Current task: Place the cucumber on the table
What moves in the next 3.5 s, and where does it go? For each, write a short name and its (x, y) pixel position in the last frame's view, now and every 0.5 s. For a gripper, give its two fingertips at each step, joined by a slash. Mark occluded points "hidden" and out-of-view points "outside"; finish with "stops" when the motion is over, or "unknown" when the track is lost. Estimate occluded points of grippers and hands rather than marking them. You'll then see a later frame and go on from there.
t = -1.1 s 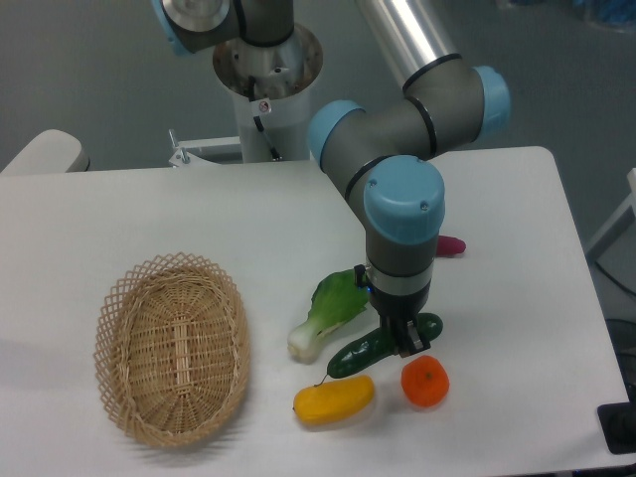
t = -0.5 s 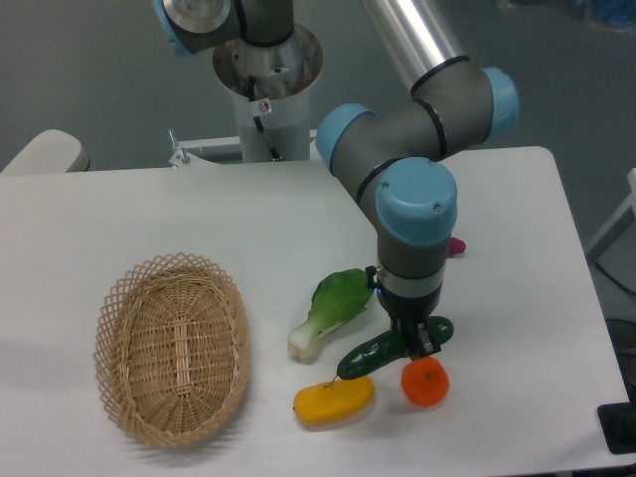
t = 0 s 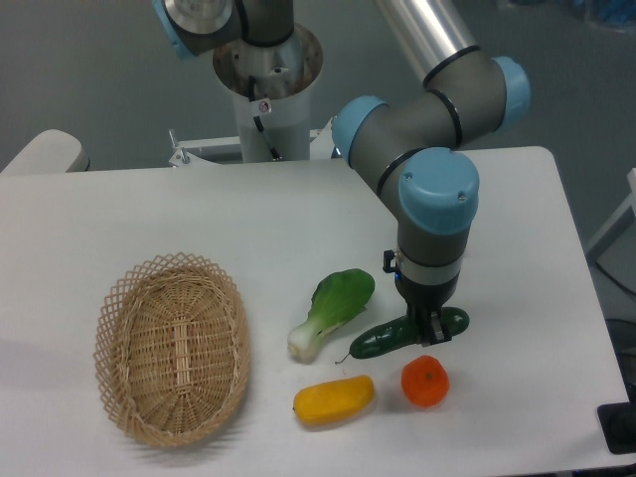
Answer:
dark green cucumber: (409, 332) (419, 325) (428, 318) (437, 311) (427, 311) stops
gripper: (423, 335)/(415, 313) (448, 326)/(443, 304) (465, 333)/(460, 312) (450, 314)/(445, 294) (445, 319)/(435, 286) (445, 355)/(419, 307) (374, 399)/(341, 350) (340, 385)/(310, 333)

